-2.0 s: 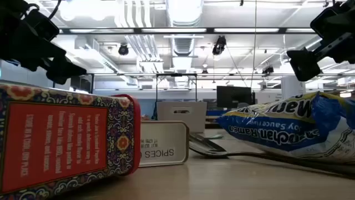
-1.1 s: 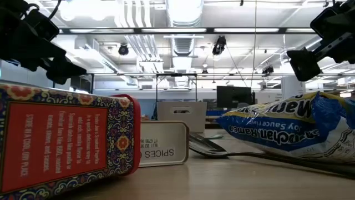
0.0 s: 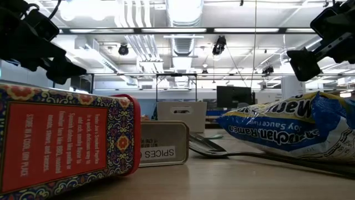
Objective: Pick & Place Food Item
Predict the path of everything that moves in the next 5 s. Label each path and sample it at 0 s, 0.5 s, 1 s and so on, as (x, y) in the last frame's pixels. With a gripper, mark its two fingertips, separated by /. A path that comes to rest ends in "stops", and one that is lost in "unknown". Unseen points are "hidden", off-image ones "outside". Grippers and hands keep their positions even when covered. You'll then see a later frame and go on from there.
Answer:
robot's left gripper: (85, 73)/(64, 56) (85, 73)/(64, 56) (87, 72)/(67, 56) (85, 51)/(75, 21) (90, 23)/outside (92, 14)/outside (94, 18)/outside (94, 18)/outside (95, 18)/outside (100, 28)/outside (127, 27)/outside
robot's right gripper: (323, 25)/(288, 55) (321, 8)/(285, 40) (289, 8)/(278, 40) (282, 24)/(292, 57) (282, 28)/(296, 61) (283, 52)/(303, 75) (297, 92)/(315, 101) (298, 122)/(313, 124) (307, 139)/(314, 138) (272, 89)/(276, 95) (216, 47)/(219, 55)

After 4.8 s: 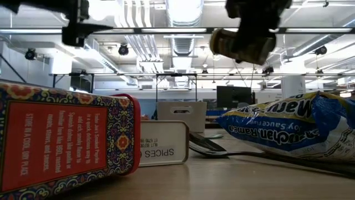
yellow-lidded canister: (241, 47) (224, 38) (207, 29) (196, 24) (196, 29) (190, 26) (174, 47) (168, 54) (171, 68) (170, 82) (169, 95)
robot's left gripper: (116, 27)/outside (146, 27)/outside (167, 36)/outside (179, 37)/outside (180, 33)/(185, 10) (175, 30)/(180, 8) (162, 48)/(168, 31) (156, 47)/(163, 36) (163, 64)/(169, 56) (163, 85)/(170, 81) (164, 94)/(170, 89)
robot's right gripper: (233, 54)/(236, 62) (199, 37)/(201, 45) (197, 32)/(197, 40) (190, 32)/(191, 41) (189, 33)/(190, 41) (188, 28)/(193, 46) (211, 19)/(218, 34) (228, 1)/(233, 15) (243, 12)/(247, 22) (245, 14)/(248, 22) (245, 15)/(248, 23)

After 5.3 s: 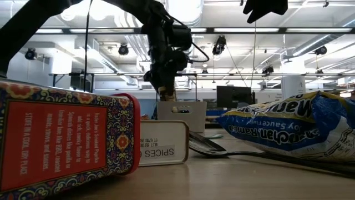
robot's left gripper: (162, 97)/(168, 94) (159, 104)/(165, 101) (158, 106)/(167, 101) (158, 104)/(168, 99) (154, 82)/(162, 74) (98, 77)/(100, 66) (27, 90)/(41, 83) (39, 115)/(48, 108) (46, 133)/(51, 128) (42, 137)/(41, 135) (27, 133)/(27, 133)

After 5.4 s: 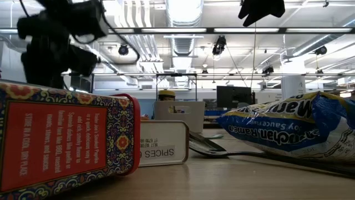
red snack bag: hidden (41, 70) (84, 67) (114, 78) (124, 94) (126, 107) (126, 109) stops
robot's left gripper: (37, 103)/(37, 102) (74, 54)/(74, 54) (111, 49)/(111, 49) (124, 59)/(124, 59) (133, 76)/(133, 76) (135, 90)/(135, 90) (133, 94)/(133, 94) (136, 92)/(136, 92) (135, 94)/(137, 90) (136, 89)/(140, 82) (108, 90)/(109, 90)

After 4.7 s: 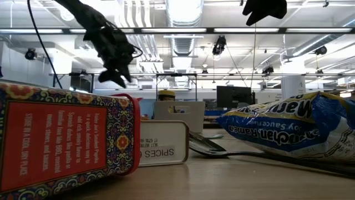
red snack bag: (128, 111) (128, 111) (128, 111) (131, 110) (135, 110) (138, 110) stops
robot's left gripper: (124, 87)/(129, 82) (107, 99)/(107, 99) (100, 116)/(100, 116) (103, 121)/(103, 121) (110, 123)/(110, 123) (121, 120)/(121, 120) (112, 121)/(112, 121) (109, 101)/(109, 101) (97, 75)/(100, 67) (92, 71)/(97, 57) (95, 70)/(99, 56)
robot's right gripper: (244, 16)/(247, 25) (245, 16)/(247, 25) (245, 16)/(248, 25) (246, 15)/(248, 25) (246, 14)/(249, 24) (248, 11)/(251, 21) (248, 11)/(251, 21) (248, 11)/(251, 21) (266, 20)/(270, 30) (329, 72)/(344, 74) (342, 109)/outside

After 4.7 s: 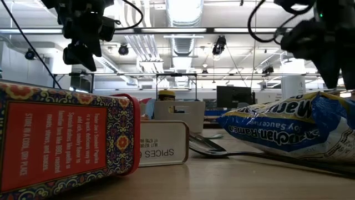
wooden-handled metal scoop: hidden hidden hidden hidden (310, 90) (286, 76) (271, 82) (268, 101) hidden hidden hidden
robot's left gripper: (94, 70)/(99, 56) (95, 70)/(99, 56) (97, 67)/(101, 53) (99, 64)/(103, 49) (104, 55)/(108, 40) (112, 48)/(116, 32) (115, 47)/(120, 31) stops
robot's right gripper: (336, 89)/(354, 90) (353, 117)/outside (354, 137)/outside (345, 139)/(346, 140) (293, 89)/(293, 89) (262, 59)/(262, 59) (257, 83)/(257, 83) (261, 104)/(261, 104) (262, 115)/(262, 115) (269, 126)/(269, 126) (269, 127)/(269, 127)

